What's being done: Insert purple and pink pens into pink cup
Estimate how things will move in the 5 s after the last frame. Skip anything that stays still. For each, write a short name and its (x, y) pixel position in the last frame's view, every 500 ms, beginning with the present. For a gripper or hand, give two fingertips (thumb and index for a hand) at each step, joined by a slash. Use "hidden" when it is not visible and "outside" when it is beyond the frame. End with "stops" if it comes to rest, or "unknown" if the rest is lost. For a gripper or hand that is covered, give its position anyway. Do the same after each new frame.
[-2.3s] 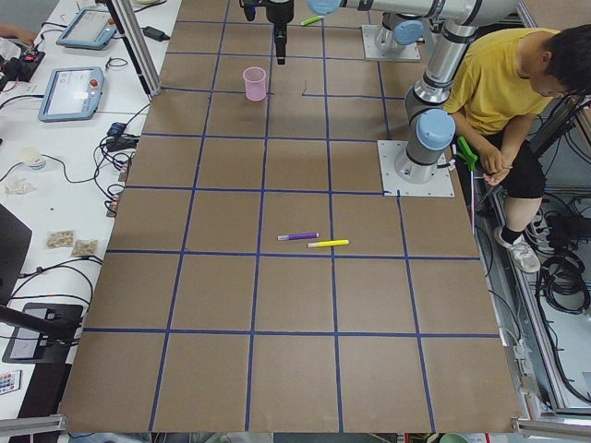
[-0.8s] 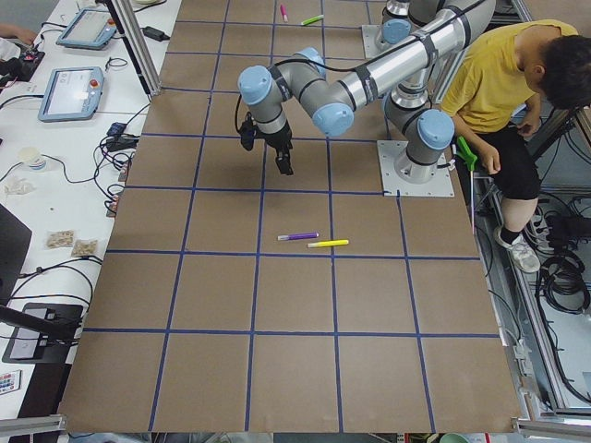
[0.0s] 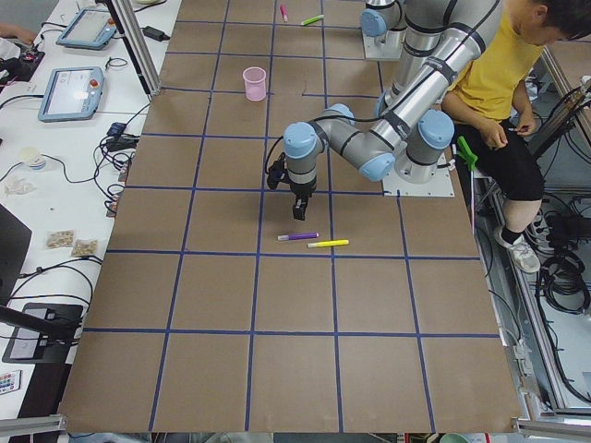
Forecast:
purple pen: (298, 236) (298, 236) (298, 236) (298, 236) (298, 236) (298, 236) (298, 235) (298, 235) (298, 232) (297, 230) (296, 214)
pink pen: (284, 13) (284, 13) (284, 13) (284, 13) (284, 13) hidden hidden hidden hidden (259, 39) (256, 53)
hand of person in yellow on the left: (506, 138)/(503, 146) (508, 137)/(505, 145) (509, 136)/(506, 144) (514, 119)/(511, 127) (527, 55)/(528, 56) (530, 54)/(531, 56) (524, 98)/(526, 104) (519, 141)/(520, 152) (522, 144)/(525, 154) (527, 139)/(531, 148) (527, 137)/(532, 148)
hand of person in yellow on the right: (518, 127)/(517, 132) (510, 134)/(508, 139) (502, 140)/(500, 147) (495, 144)/(493, 152) (493, 141)/(492, 149) (496, 140)/(495, 148) (503, 140)/(502, 150) (510, 139)/(509, 151) (505, 142)/(506, 153) (498, 145)/(501, 155) (498, 146)/(501, 155)
robot's left gripper: (303, 219)/(309, 197) (311, 228)/(316, 205) (296, 241)/(302, 218) (296, 240)/(301, 217) (305, 235)/(308, 214) (308, 238)/(311, 216) (309, 237)/(311, 220) (308, 236)/(309, 223) (307, 236)/(308, 226) (307, 233)/(307, 229) (303, 232)/(304, 227)
robot's right gripper: outside outside (290, 1)/outside (290, 8)/(276, 6) (289, 11)/(278, 10) (284, 10)/(281, 10) outside outside (264, 4)/(260, 3) (263, 29)/(259, 28) (264, 47)/(260, 47)

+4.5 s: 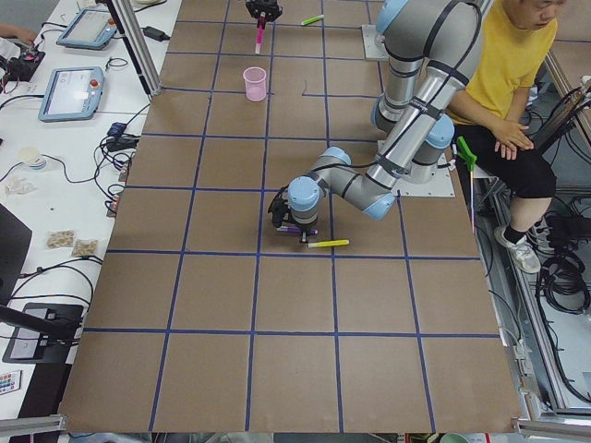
purple pen: (297, 230) (296, 213) (295, 196) (293, 177) (288, 151) hidden hidden hidden hidden hidden hidden
pink pen: (259, 39) (256, 54) (254, 69) (253, 80) (255, 80) hidden hidden hidden hidden hidden hidden
hand of person in yellow on the left: (527, 138)/(532, 148) (527, 136)/(532, 148) (527, 134)/(531, 149) (527, 133)/(531, 149) (527, 136)/(530, 147) (527, 136)/(530, 148) (527, 134)/(529, 150) (527, 133)/(528, 153) (521, 138)/(522, 156) (516, 142)/(516, 160) (515, 144)/(515, 161)
hand of person in yellow on the right: (498, 145)/(501, 155) (498, 146)/(501, 155) (498, 147)/(502, 156) (498, 148)/(503, 156) (499, 148)/(504, 156) (498, 148)/(503, 156) (497, 148)/(502, 155) (496, 147)/(501, 155) (501, 142)/(509, 150) (507, 137)/(517, 146) (509, 136)/(519, 144)
robot's left gripper: (307, 233)/(307, 229) (303, 231)/(304, 227) (304, 208)/(304, 203) (306, 180)/(307, 176) (305, 160)/(305, 155) (289, 116)/(288, 111) (290, 72)/(288, 68) (279, 61)/(276, 57) (264, 60)/(261, 57) stops
robot's right gripper: (263, 31)/(259, 30) (264, 49)/(260, 48) (264, 60)/(259, 59) (267, 60)/(251, 57) (259, 21)/(238, 12) outside outside outside outside stops

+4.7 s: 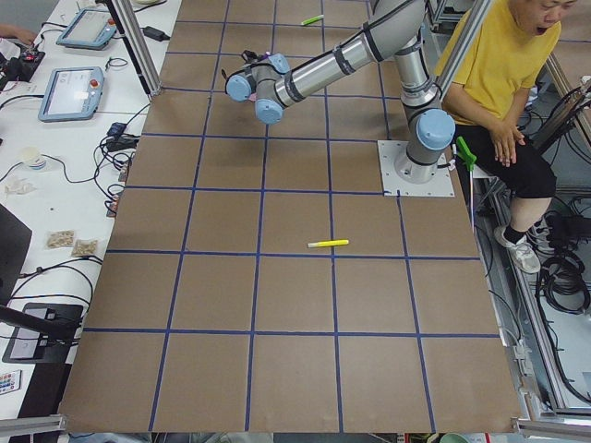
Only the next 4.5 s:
hand of person in yellow on the left: (514, 144)/(514, 162) (515, 144)/(515, 161) (515, 143)/(515, 161) (516, 143)/(516, 161) (517, 145)/(518, 161) (516, 148)/(518, 162) (515, 150)/(516, 163) (517, 146)/(518, 159) (516, 140)/(517, 154) (513, 135)/(514, 150)
hand of person in yellow on the right: (509, 136)/(520, 144) (509, 136)/(519, 144) (509, 136)/(519, 143) (509, 136)/(518, 143) (507, 136)/(517, 143) (507, 136)/(516, 144) (506, 137)/(516, 145) (508, 135)/(519, 142) (508, 138)/(515, 146) (506, 144)/(508, 153)
robot's left gripper: (265, 62)/(262, 59) (268, 62)/(265, 59) (270, 64)/(265, 60) (273, 69)/(259, 54) (276, 85)/(265, 65) (277, 93)/(275, 74) (281, 73)/(280, 56) (284, 70)/(284, 53) stops

